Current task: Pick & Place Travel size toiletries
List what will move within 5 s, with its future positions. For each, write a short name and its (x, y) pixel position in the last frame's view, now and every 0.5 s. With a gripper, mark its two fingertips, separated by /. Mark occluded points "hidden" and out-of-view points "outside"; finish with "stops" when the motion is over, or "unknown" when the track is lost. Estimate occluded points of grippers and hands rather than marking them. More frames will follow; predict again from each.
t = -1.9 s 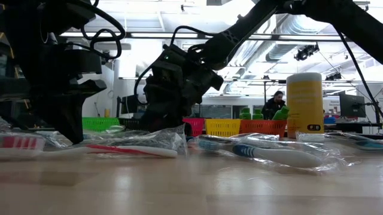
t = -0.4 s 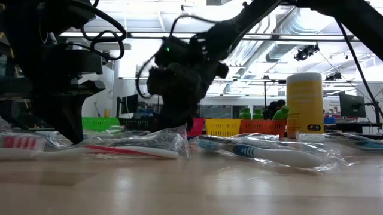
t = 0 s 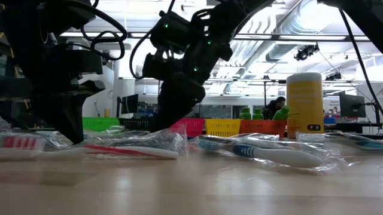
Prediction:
clear bag with dark toiletry: (153, 140) (153, 140) (153, 140) (157, 140) (161, 140) stops
robot's left gripper: (72, 147)/(72, 147) (72, 147)/(72, 147) (73, 147)/(73, 147) (75, 146)/(75, 146) (75, 146)/(75, 146) (76, 146)/(76, 146) (76, 146)/(76, 146) (77, 136)/(72, 137) (75, 126)/(71, 128) (70, 115)/(66, 117) (83, 107)/(81, 108)
robot's right gripper: (155, 134)/(154, 134) (131, 111)/(131, 111) (122, 125)/(123, 122) (126, 142)/(126, 136) (133, 145)/(132, 139) (134, 144)/(134, 141) (135, 145)/(134, 141) (136, 145)/(136, 141) (142, 125)/(142, 122) (183, 104)/(185, 102) (179, 107)/(179, 107)

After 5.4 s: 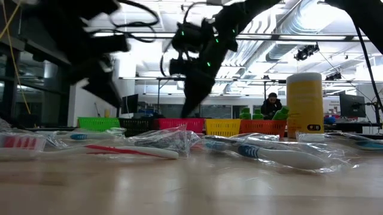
robot's left gripper: (122, 105)/(121, 107) (136, 121)/(138, 121) (139, 127)/(139, 127) (134, 140)/(134, 140) (132, 144)/(132, 144) (132, 144)/(132, 144) (146, 130)/(146, 130) (147, 144)/(147, 144) stops
robot's right gripper: (183, 117)/(183, 118) (192, 135)/(193, 134) (198, 123)/(200, 122) (202, 129)/(202, 129) (198, 130)/(200, 131) (191, 132)/(203, 139) (201, 128)/(216, 134) (199, 127)/(215, 133) (192, 126)/(208, 140) (189, 124)/(207, 139) (189, 124)/(208, 138)

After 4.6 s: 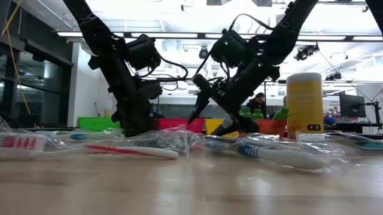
small dark tube: hidden hidden hidden hidden (190, 133) (188, 132) (185, 130) (181, 129) (179, 128) (183, 120) (193, 101)
robot's left gripper: (146, 145)/(146, 145) (146, 144)/(146, 144) (146, 144)/(146, 144) (146, 144)/(146, 144) (146, 144)/(146, 144) (146, 144)/(146, 144) (146, 144)/(146, 144) (146, 144)/(146, 144) (145, 145)/(146, 145) (141, 137)/(144, 136) (142, 124)/(146, 122)
robot's right gripper: (189, 124)/(206, 140) (191, 126)/(210, 141) (181, 129)/(200, 144) (178, 127)/(195, 141) (176, 125)/(191, 138) (177, 126)/(188, 137) (179, 129)/(185, 134) (179, 129)/(182, 131) (180, 129)/(180, 129) (180, 127)/(180, 128) (186, 100)/(186, 100)

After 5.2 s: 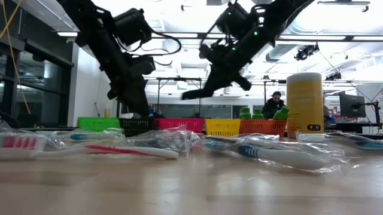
small dark tube: (197, 94) (218, 109) hidden hidden hidden hidden hidden hidden hidden hidden hidden
wrapped dark toothbrush: (245, 143) (245, 143) (245, 143) (245, 143) (245, 143) (245, 143) (246, 143) (247, 143) (250, 142) (252, 140) (240, 99)
robot's left gripper: (145, 116)/(148, 115) (146, 112)/(149, 111) (146, 112)/(149, 111) (130, 113)/(133, 112) (119, 110)/(121, 110) (122, 106)/(124, 107) (122, 106)/(124, 106) stops
robot's right gripper: (204, 93)/(204, 93) (224, 108)/(224, 108) (225, 112)/(228, 112) (219, 93)/(225, 94) (234, 86)/(235, 87) (257, 94)/(245, 95) (270, 138)/(248, 130) (269, 156)/(249, 145) (262, 155)/(253, 152) (261, 151)/(252, 148) (240, 96)/(236, 95)

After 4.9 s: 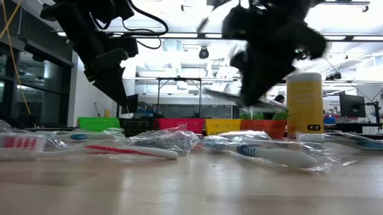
wrapped dark toothbrush: (244, 102) (224, 88) (223, 86) hidden hidden hidden hidden hidden hidden hidden hidden
robot's right gripper: (247, 107)/(241, 106) (225, 92)/(226, 91) (219, 88)/(224, 89) (217, 108)/(223, 109) (221, 105)/(231, 106) (272, 80)/(278, 83) (351, 103)/(336, 103) (375, 115)/(351, 113) outside/(366, 137) outside/(365, 144) outside/(358, 149)

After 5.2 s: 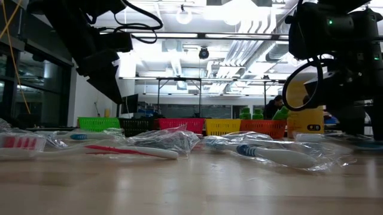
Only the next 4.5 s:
wrapped gray toothbrush: (359, 139) (341, 118) (230, 83) (215, 81) (221, 111) hidden hidden hidden hidden hidden
robot's left gripper: (119, 103)/(121, 103) (118, 103)/(119, 104) (116, 104)/(117, 105) (116, 104)/(117, 105) (112, 106)/(113, 107) (103, 107)/(104, 108) (65, 107)/(58, 107) (26, 107)/outside (9, 124)/outside outside
robot's right gripper: (381, 152)/(362, 149) (350, 124)/(339, 122) (231, 89)/(232, 87) (210, 82)/(215, 82) (214, 108)/(220, 108) (217, 96)/(227, 98) (231, 71)/(237, 77) (226, 48)/(231, 57) (227, 52)/(230, 61) (225, 53)/(228, 62)

